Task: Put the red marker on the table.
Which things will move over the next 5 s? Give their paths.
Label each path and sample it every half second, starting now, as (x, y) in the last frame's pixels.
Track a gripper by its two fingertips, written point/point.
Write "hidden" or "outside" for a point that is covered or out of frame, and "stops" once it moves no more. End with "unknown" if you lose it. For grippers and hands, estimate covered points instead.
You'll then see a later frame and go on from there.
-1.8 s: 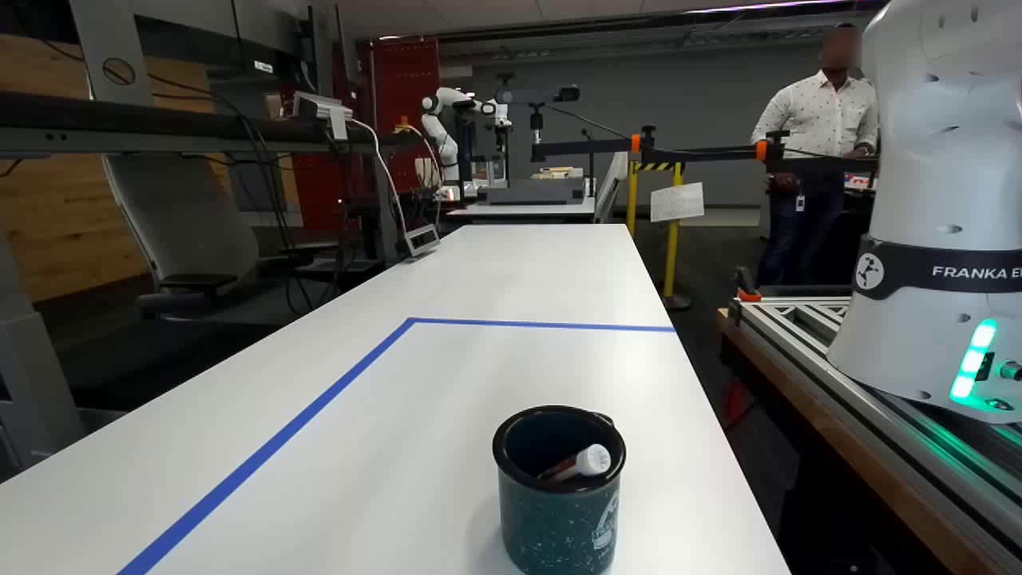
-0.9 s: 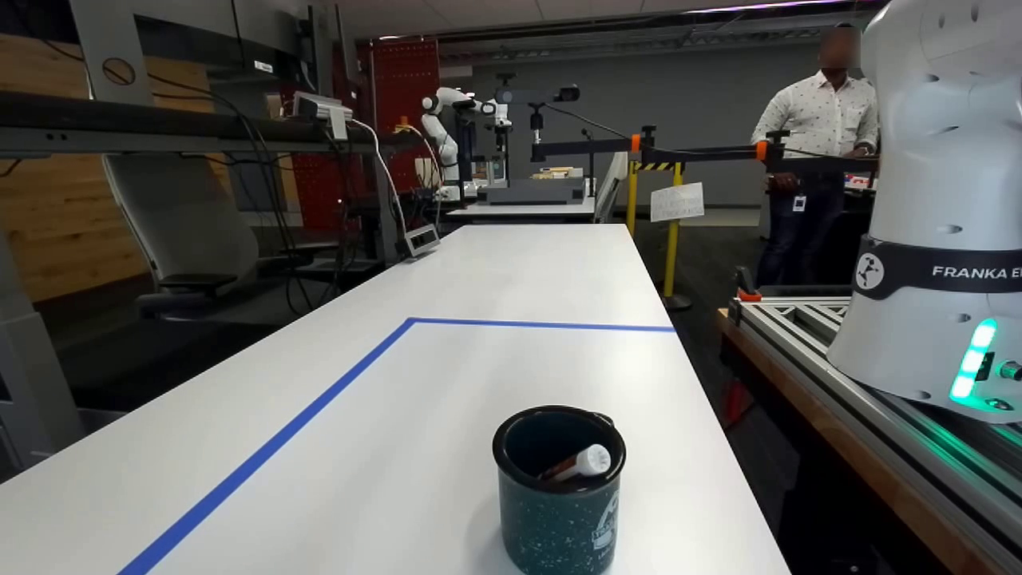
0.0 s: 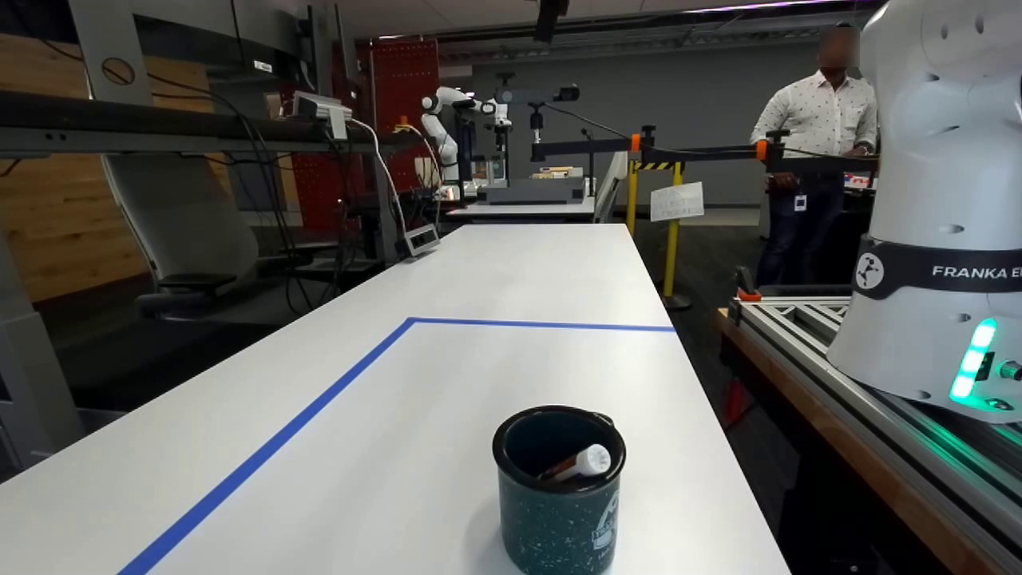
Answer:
gripper: (541, 43)/(528, 4) (525, 71)/(485, 10) (512, 113)/(447, 39) (504, 175)/(424, 108) (529, 241)/(441, 192) (549, 296)/(458, 262) (554, 354)/(461, 334) (559, 393)/(463, 382) (594, 411)/(501, 416) (593, 415)/(535, 424) (590, 418)/(538, 426)

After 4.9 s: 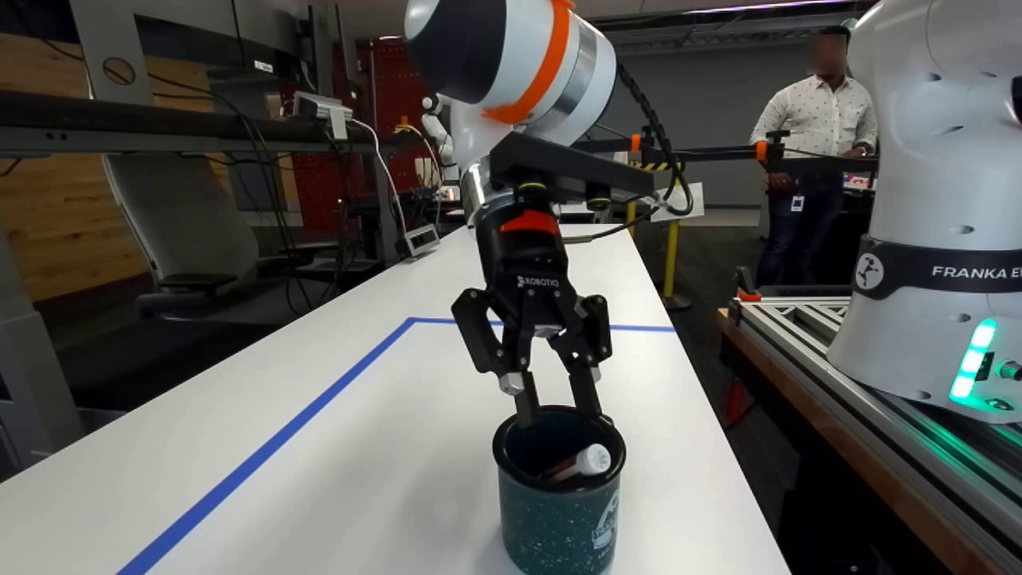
red marker: (562, 471) (562, 471) (562, 471) (561, 471) (559, 469) (556, 468) (522, 414) (474, 333) (458, 315) (466, 334) (486, 369)
dark green speckled mug: (559, 489) (559, 489) (559, 489) (558, 489) (555, 490) (553, 490) (532, 487) (523, 486) stops
gripper: (590, 417)/(536, 425) (589, 426)/(543, 434) (583, 441)/(543, 450) (583, 451)/(541, 461) (588, 465)/(556, 474) (583, 462)/(562, 468) (553, 403)/(530, 405) (499, 323)/(474, 321) (465, 299)/(444, 295) (474, 333)/(457, 331) (498, 373)/(481, 372)

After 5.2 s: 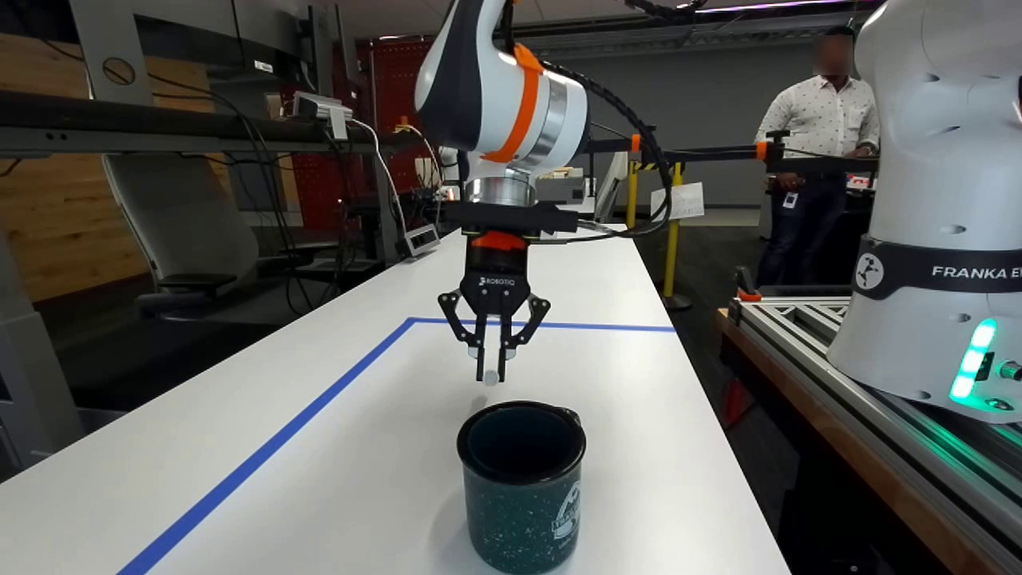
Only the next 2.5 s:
red marker: (489, 379) (486, 402) stops
gripper: (499, 381)/(483, 380) (503, 395)/(479, 396) (512, 375)/(449, 376) (522, 321)/(466, 331) (501, 260)/(466, 275) (497, 246)/(466, 261)

